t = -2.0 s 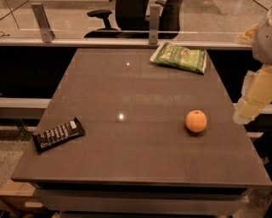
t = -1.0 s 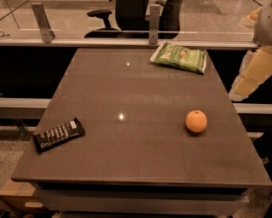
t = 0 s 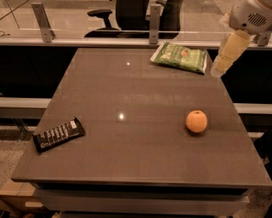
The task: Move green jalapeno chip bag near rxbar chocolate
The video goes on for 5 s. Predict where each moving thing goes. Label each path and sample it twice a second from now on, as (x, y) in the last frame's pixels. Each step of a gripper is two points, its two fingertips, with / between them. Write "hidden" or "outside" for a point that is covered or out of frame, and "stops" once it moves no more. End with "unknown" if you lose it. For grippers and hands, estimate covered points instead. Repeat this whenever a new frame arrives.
robot gripper with yellow fingers: (216, 75)/(221, 22) (208, 72)/(214, 25) (204, 71)/(212, 27) (200, 68)/(208, 26) (193, 66)/(200, 26) (188, 65)/(195, 27) (184, 64)/(191, 28) (181, 67)/(187, 33) (178, 70)/(182, 37) (177, 71)/(182, 39) (177, 72)/(181, 41)

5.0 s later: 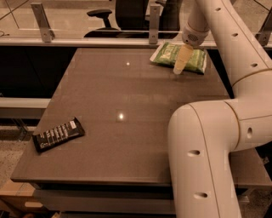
robot gripper with yellow fingers: (177, 72)/(181, 41) (176, 73)/(180, 42) (175, 73)/(178, 43) (175, 69)/(178, 48) (176, 65)/(178, 54) (177, 63)/(178, 57) (177, 63)/(178, 57) (177, 63)/(178, 57) (177, 63)/(178, 57) (177, 63)/(178, 57) (177, 60)/(178, 54)

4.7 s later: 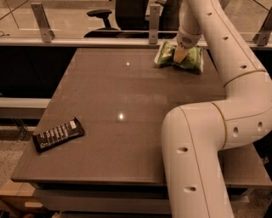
green jalapeno chip bag: (180, 57) (181, 55) (181, 52) (183, 50) (179, 55) (175, 61) (174, 60) (161, 63) (150, 66) (140, 70) (131, 75)
robot gripper with yellow fingers: (177, 63)/(178, 57) (177, 59)/(178, 53) (177, 55)/(178, 49) (179, 52)/(179, 46) (176, 57)/(176, 51) (172, 62)/(172, 56) (172, 61)/(172, 55) (160, 65)/(160, 59) (150, 69)/(149, 63) (140, 73)/(140, 67) (131, 77)/(131, 71)

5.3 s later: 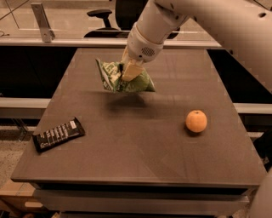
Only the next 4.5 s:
green jalapeno chip bag: (125, 78) (116, 78) (108, 79) (101, 83) (94, 87) (89, 91) (87, 93) stops
robot gripper with yellow fingers: (125, 80)/(125, 74) (116, 80)/(116, 74) (109, 80)/(108, 74) (102, 85)/(101, 78) (94, 89)/(94, 83) (89, 93)/(89, 86) (87, 96)/(86, 89) (86, 98)/(86, 88) (86, 102)/(85, 85) (86, 104)/(84, 83)

